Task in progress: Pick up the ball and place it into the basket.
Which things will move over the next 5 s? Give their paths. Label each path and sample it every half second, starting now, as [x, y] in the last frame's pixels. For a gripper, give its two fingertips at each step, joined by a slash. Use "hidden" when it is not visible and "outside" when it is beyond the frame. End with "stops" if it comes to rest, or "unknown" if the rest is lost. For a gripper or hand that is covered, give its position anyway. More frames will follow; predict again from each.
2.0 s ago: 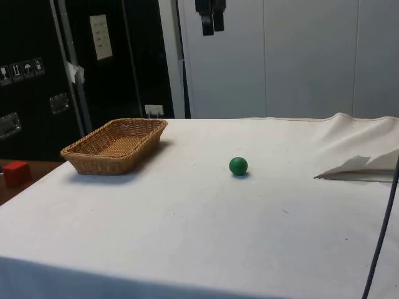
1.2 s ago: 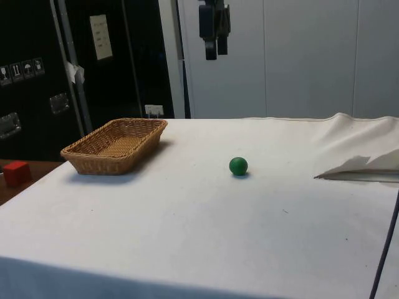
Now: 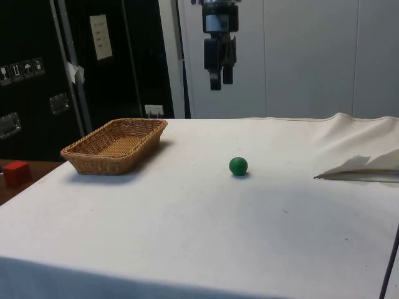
green ball: [238, 166] [238, 166] [238, 166] [238, 166] [238, 166] [238, 166] [238, 166] [239, 166] [237, 161] [230, 151] [219, 138]
black two-finger gripper: [216, 89]/[228, 83] [217, 101]/[229, 95] [222, 116]/[233, 108] [227, 132]/[237, 121] [232, 146]/[242, 133] [235, 160]/[244, 145] [236, 171]/[245, 153] [237, 174]/[243, 160] [236, 169]/[239, 162] [228, 159]/[232, 153] [217, 146]/[221, 140]

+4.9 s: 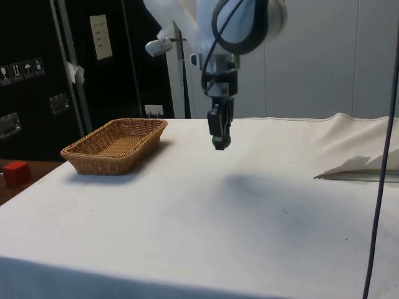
green ball: [221, 141] [208, 128] [197, 113] [184, 102] [165, 105] [149, 114] [135, 121] [126, 131] [116, 140] [110, 141] [111, 140]
black two-finger gripper: [219, 149]/[223, 143] [206, 135]/[210, 130] [195, 120]/[200, 115] [181, 109]/[187, 105] [162, 112]/[169, 107] [145, 120]/[152, 115] [131, 129]/[139, 123] [123, 138]/[130, 132] [118, 144]/[128, 135] [114, 140]/[129, 130] [117, 129]/[133, 120]

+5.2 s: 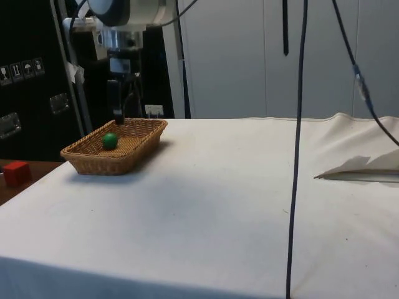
black two-finger gripper: [120, 123]/[135, 115] [129, 111]/[145, 105] [138, 106]/[153, 100] [151, 108]/[163, 102] [161, 108]/[173, 102] [166, 108]/[174, 100] [172, 100]/[177, 92] [178, 91]/[179, 83] [178, 90]/[176, 80] [174, 93]/[174, 83] [170, 94]/[173, 85]

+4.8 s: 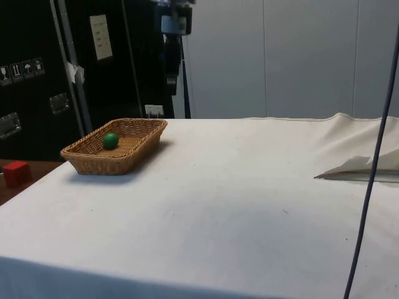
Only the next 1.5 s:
black two-finger gripper: [171, 94]/[172, 84] [169, 95]/[175, 87] [166, 96]/[177, 90] [161, 90]/[176, 86]

